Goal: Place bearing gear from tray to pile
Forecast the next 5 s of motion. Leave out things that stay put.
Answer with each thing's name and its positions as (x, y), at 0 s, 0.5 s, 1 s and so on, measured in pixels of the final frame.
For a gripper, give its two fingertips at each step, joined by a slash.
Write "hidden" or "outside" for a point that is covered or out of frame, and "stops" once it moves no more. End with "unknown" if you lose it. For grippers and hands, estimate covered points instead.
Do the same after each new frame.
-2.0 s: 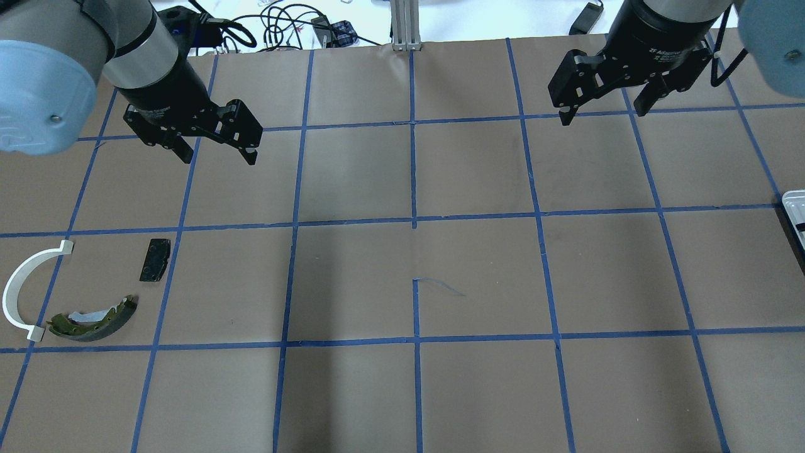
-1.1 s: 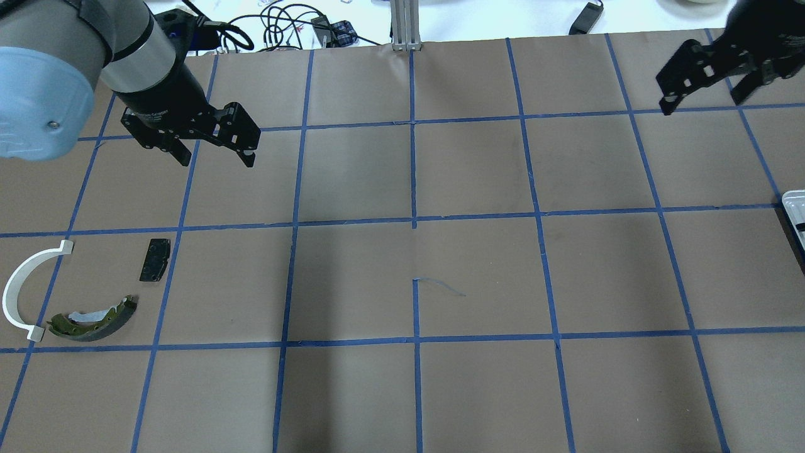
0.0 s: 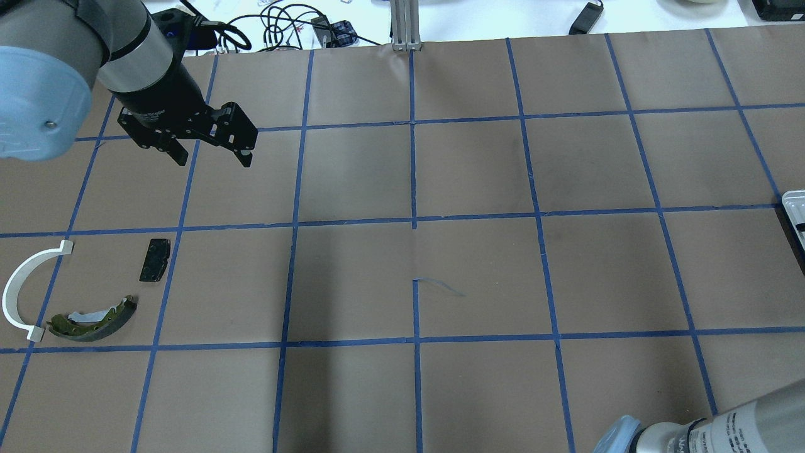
small black bearing gear: hidden hidden hidden hidden hidden hidden hidden (746, 153) (578, 158) (449, 201) (412, 235)
robot's right gripper: outside outside outside outside outside outside outside (758, 146)/(770, 143) (574, 155)/(586, 153) (432, 212)/(445, 212) (393, 248)/(406, 249)

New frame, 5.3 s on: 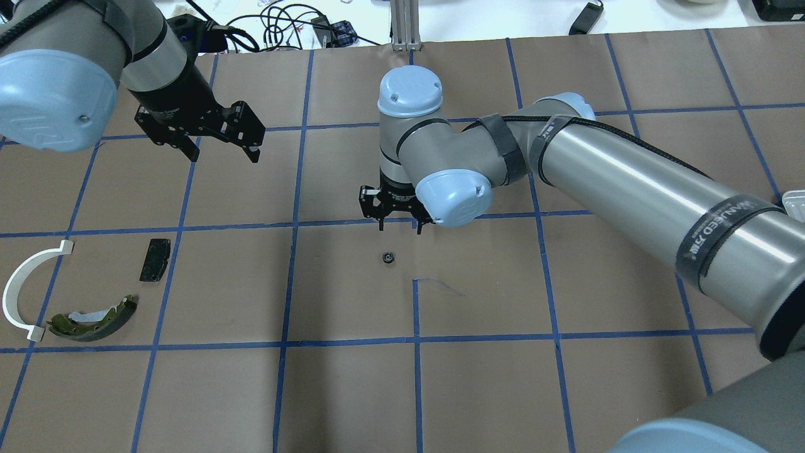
small black bearing gear: (389, 258) (389, 258) (389, 258) (389, 258) (389, 258) (382, 251) (365, 230) (347, 210) (261, 185) (181, 200) (113, 225)
robot's left gripper: (200, 158)/(256, 159) (250, 164)/(302, 162) (329, 195)/(377, 197) (356, 240)/(401, 242) (368, 251)/(410, 252) (382, 256)/(402, 257) (385, 257)/(398, 257) (368, 227)/(379, 227) (260, 183)/(271, 182) (154, 196)/(166, 197) (104, 228)/(115, 228)
robot's right gripper: (394, 232)/(421, 234) (499, 165)/(544, 164) (655, 146)/(699, 131) (787, 171)/outside outside outside outside outside outside outside (656, 203)/(661, 199)

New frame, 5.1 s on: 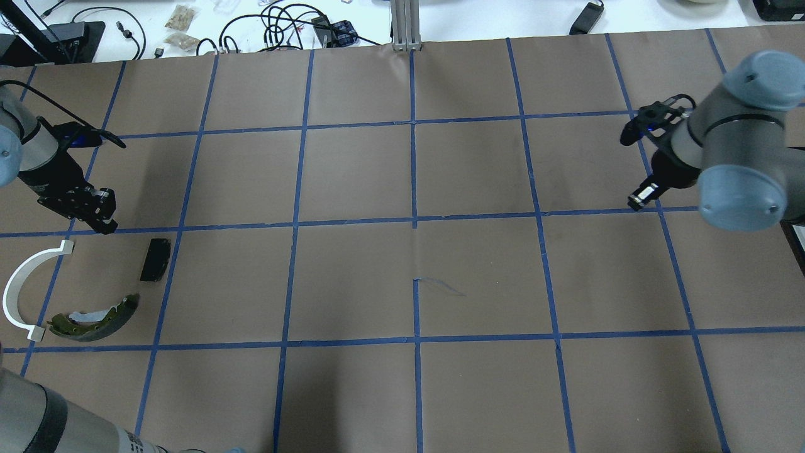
small black bearing gear: (106, 228) (118, 245) (116, 261) (118, 264) (118, 264) (118, 264) (118, 264) hidden hidden hidden hidden
small black bearing gear: (635, 204) (510, 208) (404, 225) (364, 248) stops
robot's left gripper: (104, 230)/(115, 230) (116, 247)/(127, 247) (113, 262)/(124, 262) (102, 256)/(134, 256) (133, 214)/(175, 216) (196, 189)/(243, 191) (290, 195)/(337, 196) (337, 228)/(384, 230) (345, 240)/(389, 242) (351, 247)/(383, 248) (350, 248)/(381, 249)
robot's right gripper: (641, 203)/(646, 199) (513, 210)/(520, 207) (407, 227)/(414, 225) (370, 237)/(391, 235) (417, 190)/(466, 186) (517, 136)/(575, 129) (551, 120)/(615, 112) (570, 130)/(638, 124) (575, 141)/(645, 138) (561, 142)/(631, 141) (557, 138)/(626, 137)

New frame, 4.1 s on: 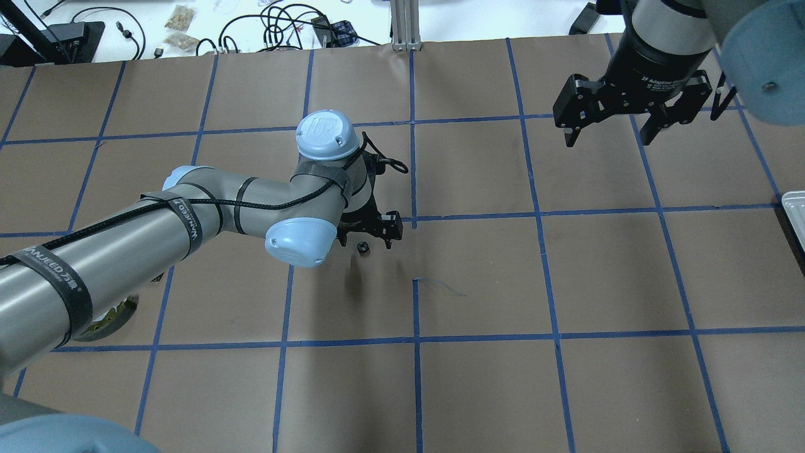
small black bearing gear: (364, 248) (364, 248) (364, 248) (359, 243) (331, 219) (239, 190) (140, 205) (79, 243) (84, 254) (93, 260) (101, 265)
robot's left gripper: (346, 242)/(389, 244) (351, 247)/(382, 248) (351, 248)/(381, 249) (360, 247)/(371, 248) (329, 219)/(340, 219) (235, 184)/(246, 183) (124, 209)/(135, 209) (69, 247)/(80, 246) (82, 259)/(93, 258) (91, 263)/(102, 262) (94, 265)/(105, 263)
robot's right gripper: (573, 142)/(643, 139) (559, 141)/(628, 139) (557, 138)/(625, 136) (558, 134)/(626, 133) stops

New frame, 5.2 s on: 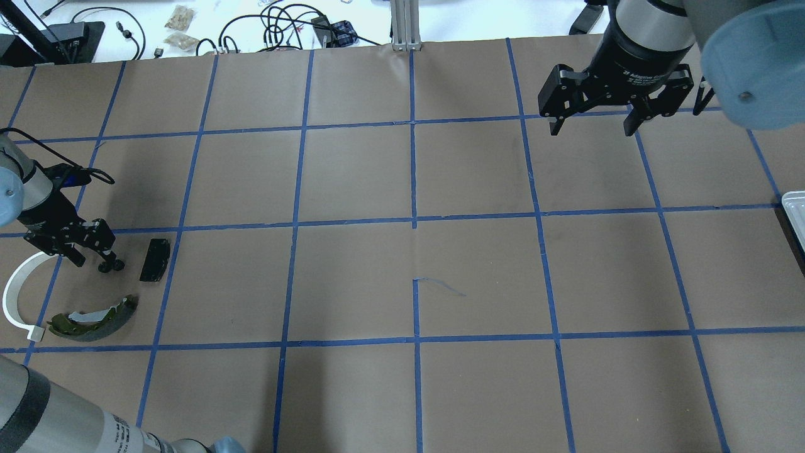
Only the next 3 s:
robot's left gripper: (87, 264)/(110, 261) (64, 238)/(108, 235) (102, 193)/(151, 187) (155, 155)/(209, 149) (188, 148)/(245, 138) (225, 169)/(284, 164) (214, 170)/(274, 169)

